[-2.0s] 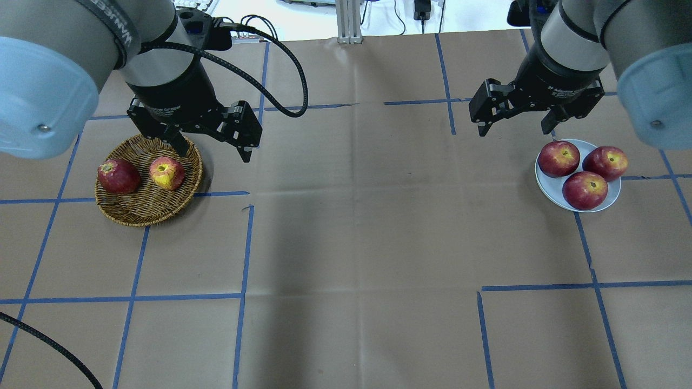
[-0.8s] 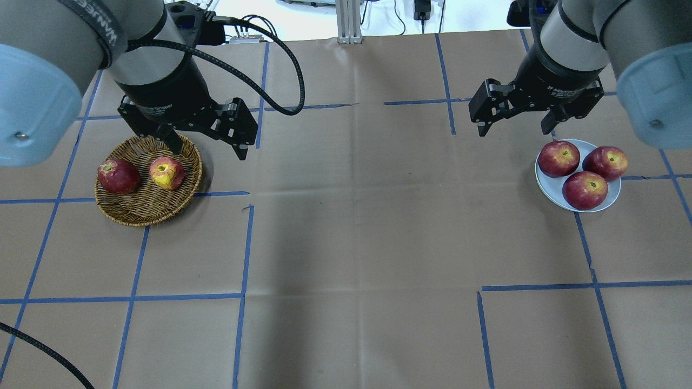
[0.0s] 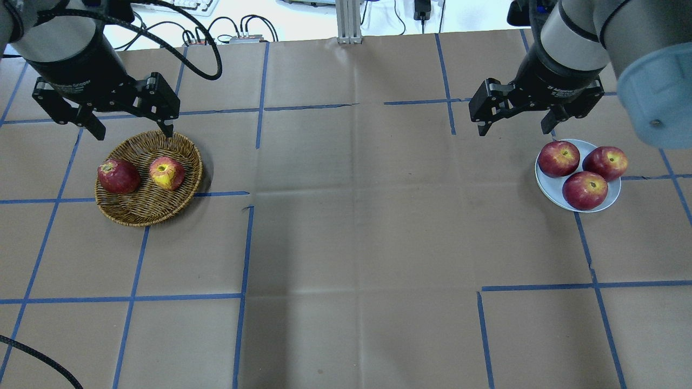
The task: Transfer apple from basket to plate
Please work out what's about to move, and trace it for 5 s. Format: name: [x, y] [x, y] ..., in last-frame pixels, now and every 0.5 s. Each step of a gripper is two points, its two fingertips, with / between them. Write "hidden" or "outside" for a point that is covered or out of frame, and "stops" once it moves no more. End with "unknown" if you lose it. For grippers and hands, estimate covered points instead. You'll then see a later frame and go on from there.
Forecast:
red-yellow apple: [166, 173] [166, 173] [166, 173] [166, 173] [166, 173] [166, 173] [166, 175] [167, 170] [183, 157] [252, 150] [327, 164]
robot's left gripper: [106, 133]/[169, 130] [110, 144]/[167, 148] [120, 141]/[167, 152] [131, 141]/[172, 153] [139, 151]/[174, 163] [148, 157]/[181, 167] [156, 166]/[186, 176] [161, 165]/[179, 171] [169, 151]/[189, 156] [238, 145]/[260, 147] [322, 159]/[344, 159]

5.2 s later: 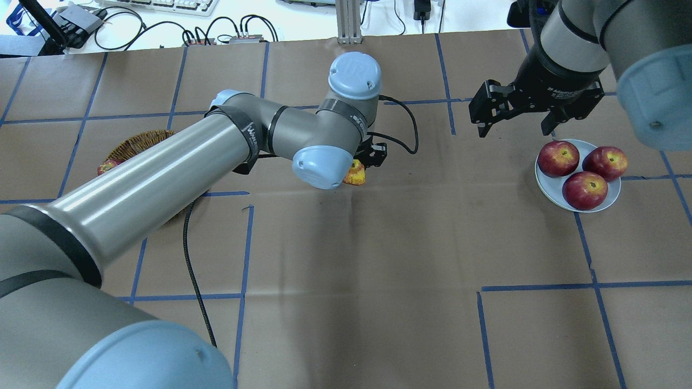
red-yellow apple: [353, 171] [361, 180] stops
robot's left gripper: [338, 167]/[359, 167] [348, 178]/[368, 179] [347, 177]/[371, 177] [339, 167]/[377, 167] [305, 145]/[348, 147] [230, 137]/[281, 142] [163, 149]/[219, 152] [152, 154]/[210, 157] [149, 153]/[208, 156] [144, 152]/[203, 154] [142, 152]/[201, 154]
robot's right gripper: [483, 131]/[541, 130] [483, 131]/[541, 130] [483, 131]/[541, 130] [484, 132]/[542, 130] [484, 132]/[543, 131] [485, 133]/[543, 132] [477, 129]/[535, 128] [398, 126]/[451, 125] [351, 140]/[395, 138] [345, 157]/[385, 157] [341, 174]/[378, 173]

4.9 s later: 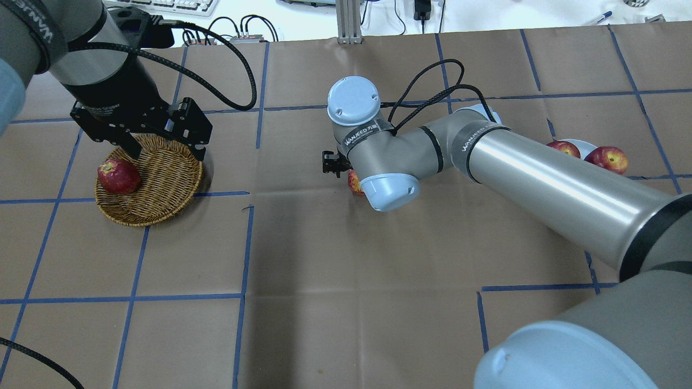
red-yellow apple: [362, 178] [363, 177] [368, 168] [439, 145] [524, 137] [589, 144] [605, 149] [601, 157] stops
robot's right gripper: [343, 171]/[380, 170] [343, 181]/[378, 180] [360, 169]/[381, 168] [425, 139]/[448, 140] [519, 137]/[544, 136] [581, 146]/[605, 144] [585, 150]/[607, 148] [583, 156]/[604, 154] [582, 159]/[605, 156] [585, 147]/[625, 142] [581, 123]/[629, 117]

